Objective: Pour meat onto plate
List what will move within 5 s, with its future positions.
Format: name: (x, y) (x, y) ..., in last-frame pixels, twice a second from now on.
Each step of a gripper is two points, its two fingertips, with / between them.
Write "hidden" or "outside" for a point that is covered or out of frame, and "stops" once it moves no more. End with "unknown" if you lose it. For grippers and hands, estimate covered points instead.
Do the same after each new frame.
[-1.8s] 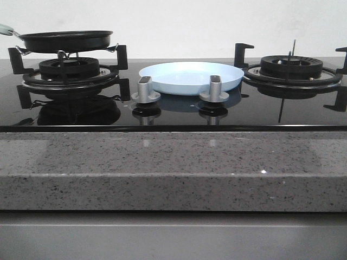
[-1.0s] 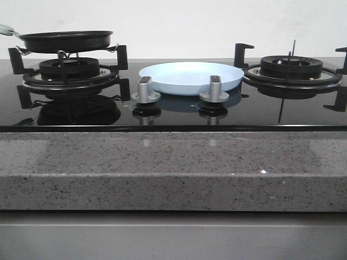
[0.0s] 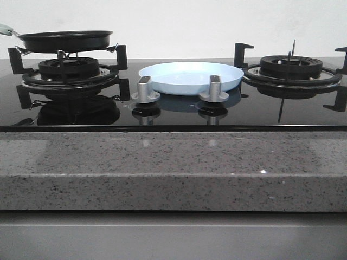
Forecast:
light blue plate: (191, 77) (191, 77) (191, 77) (191, 77) (191, 77) (191, 77) (191, 77) (191, 77) (190, 77) (190, 58) (185, 33)
robot's right gripper: outside outside outside outside outside (257, 9)/(292, 14) (220, 60)/(248, 62) (221, 63)/(238, 64) (220, 69)/(234, 71) (226, 56)/(227, 56) outside

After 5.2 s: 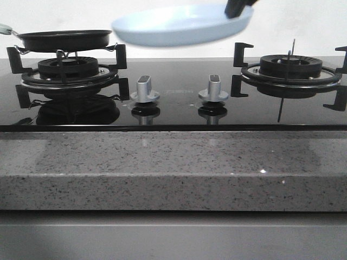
light blue plate: (182, 25) (180, 52) (179, 62) stops
black frying pan: (65, 41) (65, 41) (65, 41) (65, 41) (65, 41) (66, 38) (67, 36) (77, 29) (119, 8) (152, 0) (163, 0)
brown meat slices: hidden hidden hidden hidden hidden hidden hidden (65, 31) hidden (169, 4) (176, 39)
robot's left gripper: outside outside outside outside outside outside/(5, 3) (8, 26)/(11, 16) outside outside outside outside
robot's right gripper: (234, 13)/(236, 14) (238, 42)/(239, 42) stops

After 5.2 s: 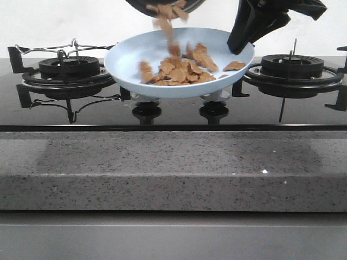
black frying pan: (163, 0) (158, 0) (121, 14) (83, 28) (62, 37) (63, 39) stops
brown meat slices: (181, 61) (183, 70) stops
robot's left gripper: outside outside outside outside (3, 20)/(4, 13) (3, 44)/(13, 13) (3, 45)/(14, 15) (2, 5)/(2, 5) outside outside outside

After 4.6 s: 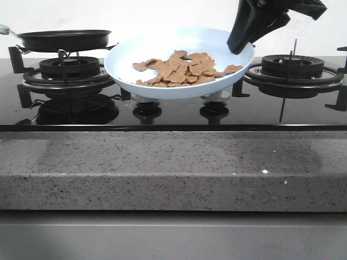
light blue plate: (179, 63) (179, 63) (179, 62) (176, 39) (184, 63) (186, 72) (185, 74) stops
brown meat slices: (183, 70) (183, 70) (182, 69) (177, 45) (182, 67) (183, 75) (183, 76) stops
robot's right gripper: (238, 41)/(239, 41) (238, 41)/(239, 41) (238, 40)/(239, 41) (226, 19)/(228, 20) (232, 59)/(234, 60) (225, 40)/(237, 45) (240, 11)/(240, 11) outside outside outside outside

